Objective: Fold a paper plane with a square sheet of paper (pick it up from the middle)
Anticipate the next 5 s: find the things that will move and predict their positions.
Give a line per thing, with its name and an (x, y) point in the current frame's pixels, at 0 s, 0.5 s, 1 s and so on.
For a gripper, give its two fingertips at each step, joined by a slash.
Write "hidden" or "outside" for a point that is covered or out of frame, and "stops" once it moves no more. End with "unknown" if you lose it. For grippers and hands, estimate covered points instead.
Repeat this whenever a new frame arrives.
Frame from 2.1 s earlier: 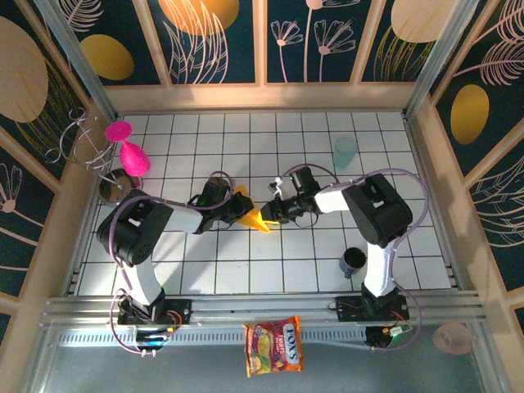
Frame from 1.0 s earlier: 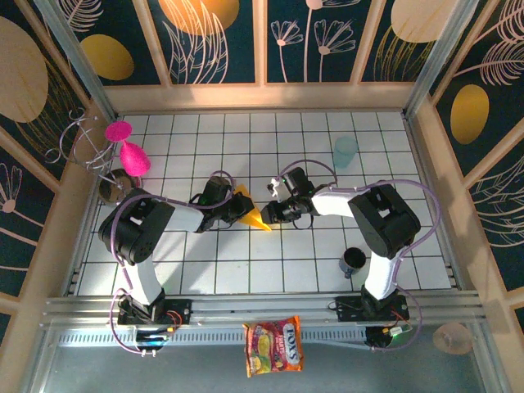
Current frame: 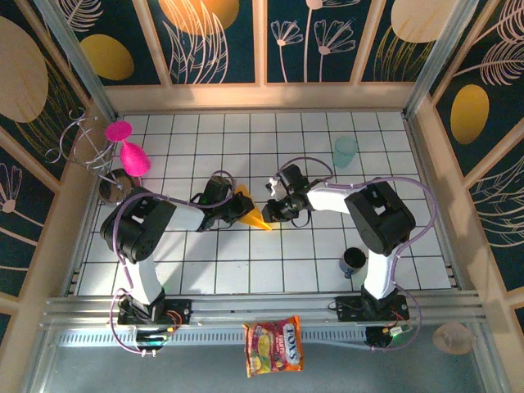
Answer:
robot's right gripper: (263, 219)/(267, 219) (263, 217)/(268, 217) (256, 213)/(256, 213) (256, 219)/(256, 219) (259, 220)/(259, 220) (266, 229)/(266, 229) (268, 218)/(269, 218) (260, 216)/(261, 216) stops

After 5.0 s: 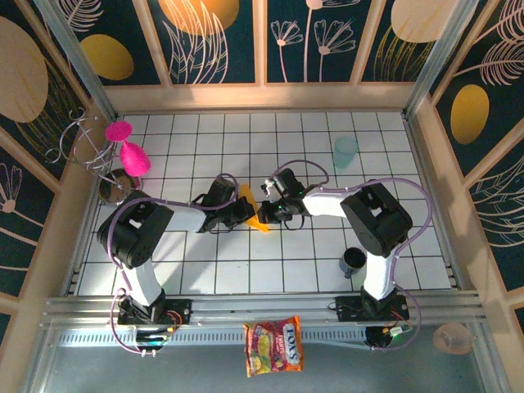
robot's left gripper: (253, 213)/(253, 212) (240, 201)/(240, 201) (229, 190)/(230, 189) (210, 179)/(211, 178) (241, 188)/(241, 188) (245, 198)/(245, 197) (244, 197)/(245, 196) (245, 196)/(245, 196) (243, 197)/(245, 196) (229, 191)/(238, 185) (226, 200)/(234, 192)
robot's right gripper: (259, 220)/(259, 220) (260, 219)/(260, 219) (260, 217)/(260, 217) (260, 215)/(260, 215) (260, 215)/(260, 215) (260, 214)/(261, 214) (251, 203)/(251, 203) (256, 213)/(256, 213) (272, 229)/(273, 229) (255, 193)/(262, 194) (251, 194)/(255, 195)

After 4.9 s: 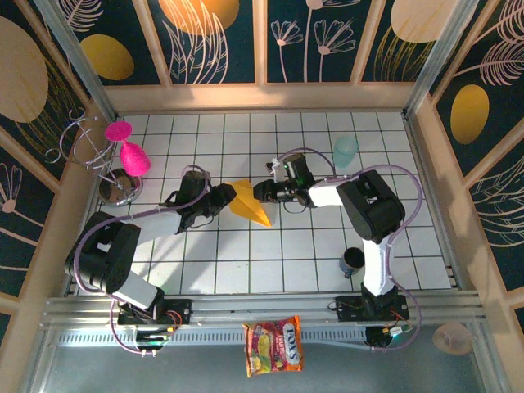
orange folded paper: (246, 201) (246, 201) (247, 189) (247, 174) (246, 165) (241, 161) (236, 166) (232, 177) (235, 179) (236, 183) (240, 185)
robot's left gripper: (226, 201)/(234, 193) (228, 199)/(235, 191) (228, 183)/(236, 175) (242, 176)/(246, 167) (249, 166)/(250, 164) (247, 169)/(248, 168) (228, 161)/(229, 160) (226, 183)/(227, 184) (233, 187)/(238, 188) (258, 196)/(268, 196) (234, 189)/(247, 186)
robot's right gripper: (251, 194)/(255, 194) (252, 195)/(253, 196) (253, 171)/(253, 171) (255, 163)/(255, 163) (255, 162)/(255, 162) (272, 159)/(275, 164) (298, 161)/(305, 165) (307, 170)/(315, 175) (312, 172)/(320, 177) (312, 171)/(321, 177) (305, 175)/(315, 182)

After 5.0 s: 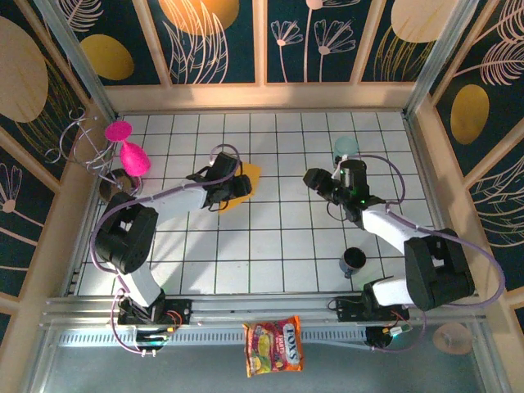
orange folded paper: (240, 185) (242, 187) (248, 191) (264, 200) (264, 200) (264, 200) (264, 200) (263, 201) (263, 198) (274, 192) (277, 194)
robot's left gripper: (233, 190)/(246, 186) (229, 191)/(241, 187) (239, 199)/(246, 196) (254, 208)/(258, 207) (253, 209)/(256, 208) (253, 209)/(255, 208) (253, 209)/(255, 208) (252, 209)/(254, 208) (244, 201)/(253, 197) (255, 193)/(269, 195) (265, 201)/(279, 209)
robot's right gripper: (305, 175)/(315, 182) (298, 181)/(307, 187) (289, 186)/(298, 193) (277, 204)/(284, 210) (274, 204)/(280, 210) (273, 204)/(279, 209) (270, 202)/(275, 207) (270, 202)/(273, 205) (275, 197)/(275, 197) (286, 191)/(287, 191) (288, 193)/(288, 193)

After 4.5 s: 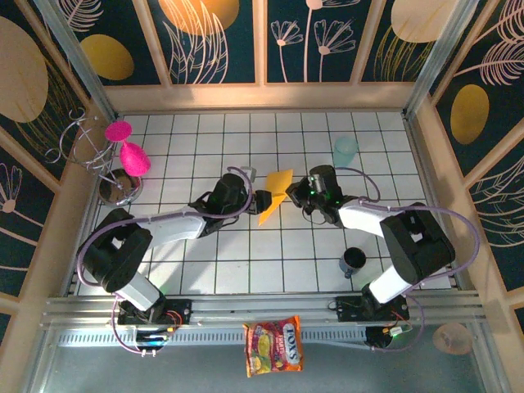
orange folded paper: (274, 192) (277, 194) (279, 196) (282, 197) (284, 201) (287, 206) stops
robot's left gripper: (254, 193)/(269, 195) (265, 201)/(279, 209) (270, 206)/(278, 213) (271, 208)/(275, 212) (274, 212)/(275, 214) (278, 219)/(279, 220) (277, 220)/(279, 222) (273, 215)/(275, 216) (272, 215)/(274, 216) (273, 216)/(275, 218) (274, 220)/(276, 221)
robot's right gripper: (286, 191)/(286, 191) (288, 193)/(288, 193) (288, 195)/(288, 195) (286, 194)/(288, 199) (294, 191)/(304, 204) (307, 180)/(317, 193) (307, 189)/(319, 201) (293, 198)/(304, 211) (289, 196)/(298, 207) stops

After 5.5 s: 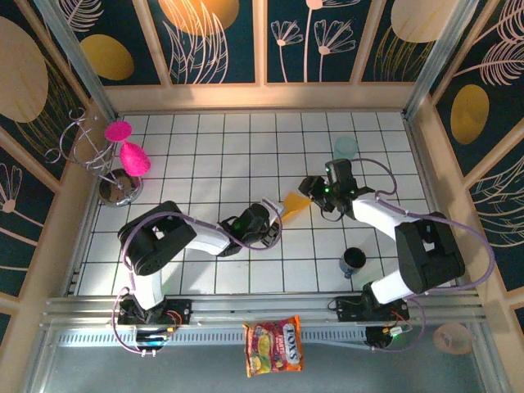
robot's left gripper: (277, 223)/(279, 224) (273, 217)/(275, 217) (274, 215)/(276, 215) (278, 214)/(280, 214) (278, 214)/(281, 214) (274, 216)/(278, 216) (272, 214)/(277, 214) (270, 218)/(273, 218) (268, 221)/(270, 221) (268, 220)/(272, 220) (271, 216)/(272, 216)
robot's right gripper: (302, 188)/(313, 197) (303, 191)/(314, 200) (289, 199)/(300, 205) (283, 203)/(293, 207) stops

